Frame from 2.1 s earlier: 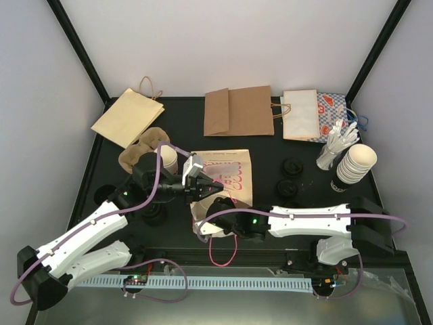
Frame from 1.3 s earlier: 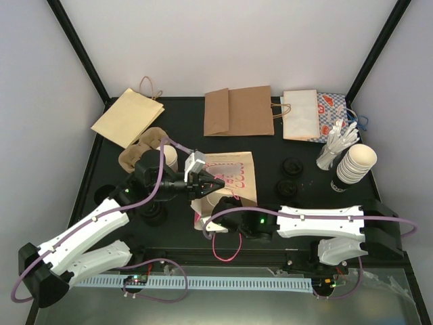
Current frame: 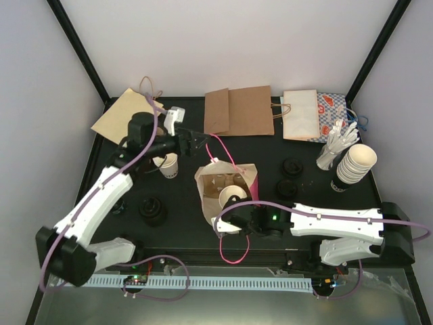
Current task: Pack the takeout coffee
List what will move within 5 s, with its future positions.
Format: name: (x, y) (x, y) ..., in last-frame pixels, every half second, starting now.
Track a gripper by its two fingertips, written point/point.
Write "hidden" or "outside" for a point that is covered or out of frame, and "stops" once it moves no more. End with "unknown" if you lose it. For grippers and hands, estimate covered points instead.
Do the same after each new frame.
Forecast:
paper bag with pink handles: (227, 194) (225, 194) (231, 179) (231, 162) (221, 155) stops
white paper cup: (233, 197) (234, 193) (231, 166) (227, 155) (229, 131) (273, 125) (269, 186) hidden hidden (252, 204) (253, 204)
brown pulp cup carrier: (224, 186) (223, 185) (224, 175) hidden hidden hidden (222, 170) stops
robot's left gripper: (193, 134)/(209, 137) (205, 142)/(211, 155) (197, 135)/(203, 153) (192, 137)/(202, 150) (185, 139)/(198, 152) (180, 141)/(196, 154) (166, 151)/(188, 157) (164, 163)/(185, 170) (169, 166)/(189, 175) stops
robot's right gripper: (234, 210)/(234, 210) (235, 206)/(235, 206) (230, 179)/(230, 179) (224, 169)/(224, 169) (223, 145)/(223, 145) (261, 137)/(261, 137) (268, 187)/(268, 187) (246, 203)/(246, 203) (243, 208)/(246, 206) (238, 205)/(258, 190) (277, 191)/(304, 195)

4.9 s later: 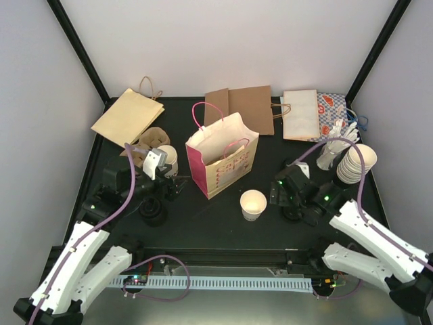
black cup lid: (292, 211) (292, 211) (292, 211) (292, 211) (292, 211) (292, 211) (292, 211) (292, 207) (290, 197) (274, 194) (267, 196)
robot's left gripper: (172, 167)/(190, 178) (172, 172)/(190, 183) (172, 171)/(190, 183) (173, 171)/(191, 183) (173, 171)/(191, 183) (173, 171)/(191, 183) (174, 172)/(191, 184) (174, 172)/(191, 184) (175, 172)/(192, 184) (188, 183)/(203, 195) (200, 193)/(215, 201)
robot's right gripper: (273, 190)/(301, 192) (283, 197)/(308, 207) (281, 204)/(304, 212) (281, 205)/(303, 212) (282, 205)/(302, 212) (282, 203)/(302, 211) (283, 205)/(304, 214) (283, 206)/(302, 214) (283, 191)/(302, 198) (265, 192)/(286, 193) (255, 198)/(275, 196)

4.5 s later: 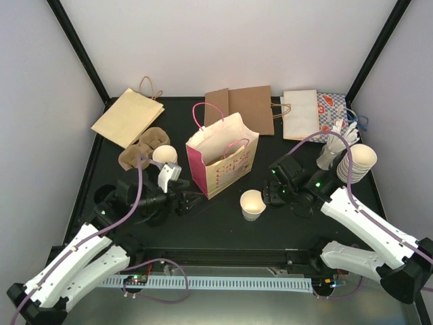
white paper cup: (253, 204) (253, 205) (252, 205) (252, 205) (251, 206) (251, 206) (251, 206) (250, 205) (244, 214) (240, 219) (239, 220)
black cup lid: (273, 194) (266, 196) (259, 198) (254, 200) (252, 201) (252, 201) (251, 201) (250, 201) (245, 210) (240, 216) (239, 217)
robot's left gripper: (189, 184)/(204, 196) (200, 193)/(215, 200) (201, 193)/(216, 199) (202, 193)/(217, 199) (202, 193)/(217, 200) (203, 193)/(218, 200) (202, 193)/(218, 200) (202, 194)/(217, 201) (211, 198)/(223, 202) (217, 202)/(223, 203) (221, 209)/(226, 210)
robot's right gripper: (265, 192)/(285, 193) (255, 198)/(274, 196) (247, 200)/(266, 196) (245, 202)/(264, 198) (243, 202)/(262, 197) (242, 203)/(261, 197) (242, 205)/(260, 198) (242, 206)/(259, 198) (235, 217)/(251, 206) (231, 223)/(247, 211) (231, 223)/(246, 211)

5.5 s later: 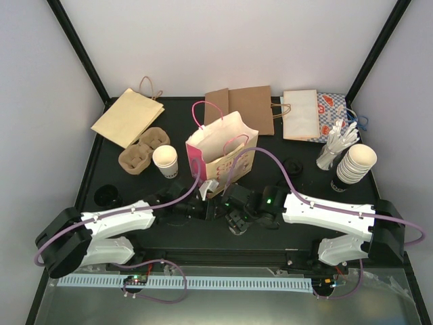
paper bag with pink handles: (221, 154) (221, 154) (223, 156) (223, 156) (223, 156) (223, 156) (223, 161) (220, 167) (221, 169) (223, 172) (225, 178)
white paper cup: (239, 220) (239, 220) (242, 214) (249, 198) (247, 171) (236, 145) (229, 121) (232, 147) (231, 162) (228, 172) (224, 181)
black cup lid: (239, 217) (239, 217) (243, 211) (253, 196) (258, 167) (251, 142) (238, 123) (236, 147) (237, 162) (233, 173) (229, 184)
robot's left gripper: (224, 213)/(228, 213) (219, 211)/(226, 212) (204, 188)/(215, 192) (171, 148)/(189, 152) (188, 134)/(207, 140) (206, 134)/(207, 134) (209, 140)/(209, 140) (209, 145)/(209, 145) (209, 151)/(209, 151) (209, 150)/(209, 151) (210, 158)/(210, 158)
robot's right gripper: (231, 223)/(246, 211) (230, 222)/(246, 211) (235, 222)/(252, 211) (245, 200)/(264, 190) (257, 175)/(278, 165) (243, 146)/(265, 133) (229, 126)/(253, 113) (229, 153)/(250, 140) (231, 168)/(251, 155) (225, 178)/(242, 163) (224, 190)/(234, 170)

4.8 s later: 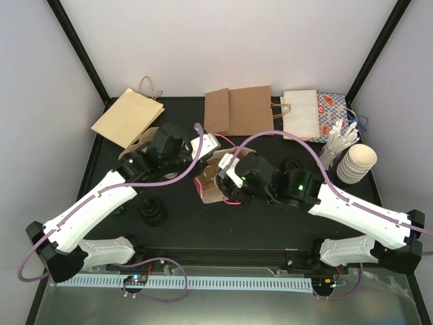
paper bag with pink handles: (225, 175) (225, 184) (224, 192) (226, 197) (229, 199) (233, 198) stops
white paper cup: (225, 180) (222, 184) (219, 187) (220, 189) (223, 194) hidden hidden hidden hidden hidden hidden
black cup lid: (229, 182) (227, 187) (224, 193) (224, 194) (225, 200) (227, 204) (228, 207) (229, 207) (230, 206) stops
brown pulp cup carrier: (221, 176) (221, 181) (222, 185) (223, 188) hidden hidden hidden hidden hidden hidden hidden
robot's left gripper: (211, 155)/(211, 155) (210, 162)/(210, 162) (213, 167)/(213, 167) (218, 175)/(218, 175) (217, 172)/(222, 183) (195, 153)/(208, 165) (198, 144)/(212, 147) (215, 153)/(225, 154) (226, 158)/(235, 159) (226, 161)/(235, 161) (227, 166)/(235, 166)
robot's right gripper: (224, 187)/(237, 168) (225, 193)/(232, 171) (226, 208)/(226, 187) (224, 207)/(224, 186) (226, 215)/(224, 195) (227, 215)/(226, 196) (230, 215)/(228, 196) (229, 212)/(228, 193) stops

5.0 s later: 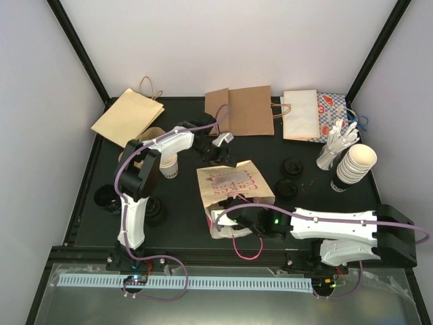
paper bag with pink handles: (235, 198) (235, 200) (233, 205) (228, 208) (229, 210) (229, 211) (227, 216) (223, 221) (226, 223) (233, 217) (233, 200)
black cup lid: (230, 204) hidden hidden hidden (221, 211) (217, 211) (213, 214) hidden hidden hidden hidden
brown pulp cup carrier: hidden hidden hidden hidden hidden hidden hidden hidden hidden (234, 216) (237, 205)
robot's left gripper: (227, 167)/(236, 166) (228, 168)/(236, 168) (227, 172)/(235, 172) (224, 175)/(232, 175) (224, 176)/(232, 176) (222, 179)/(230, 180) (222, 183)/(231, 184) (223, 187)/(231, 188) (226, 189)/(236, 190) (223, 151)/(241, 151) (192, 135)/(212, 134)
robot's right gripper: (231, 210)/(229, 192) (230, 209)/(228, 191) (227, 211)/(225, 192) (221, 214)/(220, 195) (221, 217)/(220, 198) (217, 220)/(216, 201) (213, 223)/(211, 204) (210, 223)/(208, 204) (214, 226)/(211, 206) (220, 226)/(219, 205) (220, 215)/(222, 196)

